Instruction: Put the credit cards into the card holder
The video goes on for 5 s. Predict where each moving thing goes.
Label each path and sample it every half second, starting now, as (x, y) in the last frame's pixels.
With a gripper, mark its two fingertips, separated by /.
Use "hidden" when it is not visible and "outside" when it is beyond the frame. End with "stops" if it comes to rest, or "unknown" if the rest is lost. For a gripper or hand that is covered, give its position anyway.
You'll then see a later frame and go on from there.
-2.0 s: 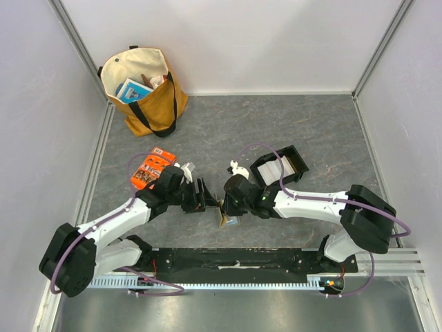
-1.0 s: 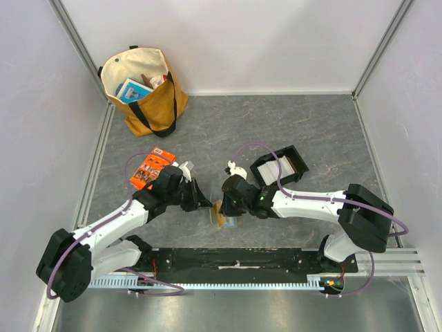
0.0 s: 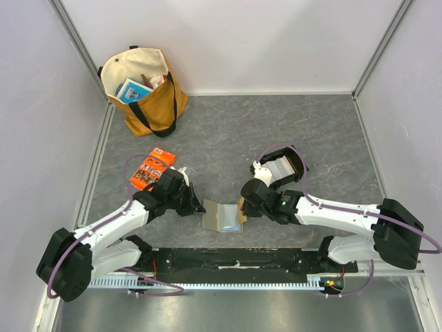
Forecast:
gold credit card: (242, 211) (243, 214) (241, 213) (238, 212) (236, 208) (230, 209) (227, 213) (227, 215) stops
robot's right gripper: (242, 208)/(242, 208) (244, 211)/(244, 211) (241, 211)/(241, 211) (237, 211)/(237, 211) (236, 207)/(236, 207) (234, 194)/(234, 194) (227, 212)/(227, 212) (229, 213)/(229, 213) (227, 214)/(227, 214) (228, 215)/(228, 215) (224, 215)/(224, 215)

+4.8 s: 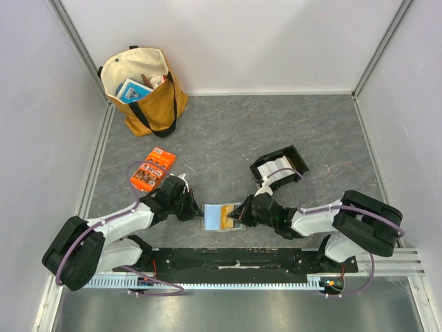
gold credit card: (227, 216) (221, 216) (219, 216) (217, 217) (215, 217) (214, 217) (214, 216) hidden hidden (213, 214) (213, 214)
robot's right gripper: (229, 216)/(229, 216) (222, 215)/(222, 215) (223, 212)/(233, 214) (215, 214)/(224, 216) (214, 214)/(222, 215) (213, 211)/(224, 211) (203, 217)/(216, 214) (215, 197)/(230, 195) (266, 155)/(283, 156) (277, 158)/(293, 159) (276, 161)/(292, 162)

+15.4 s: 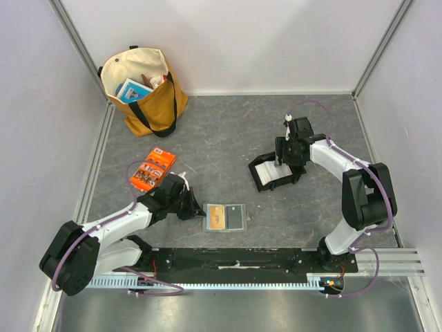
gold credit card: hidden hidden hidden (288, 166) (289, 167) (288, 167) (288, 167) (282, 180) (277, 193) (274, 213) (269, 216)
robot's right gripper: (276, 165)/(290, 165) (281, 164)/(287, 164) (283, 165)/(287, 165) (285, 164)/(286, 164) (291, 162)/(291, 162) (290, 165)/(290, 165) (291, 165)/(291, 165) (286, 152)/(286, 152) (277, 188)/(277, 188) (273, 207)/(273, 207) (267, 209)/(267, 209)

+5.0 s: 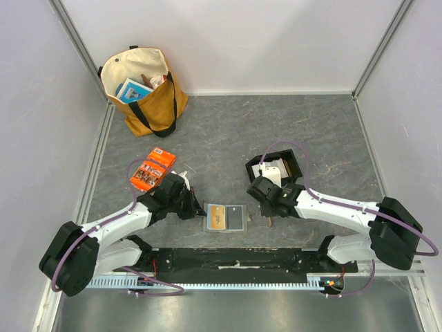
gold credit card: (269, 216) (266, 214) (259, 207) (250, 202) (233, 212) (212, 209) hidden hidden hidden hidden hidden
robot's right gripper: (267, 210)/(267, 210) (268, 210)/(268, 210) (259, 203)/(259, 203) (250, 197)/(250, 197) (233, 206)/(233, 206) (212, 205)/(212, 205) (211, 206)/(211, 206) (208, 207)/(208, 207) (212, 208)/(212, 208) (215, 205)/(215, 205) (224, 206)/(224, 206)

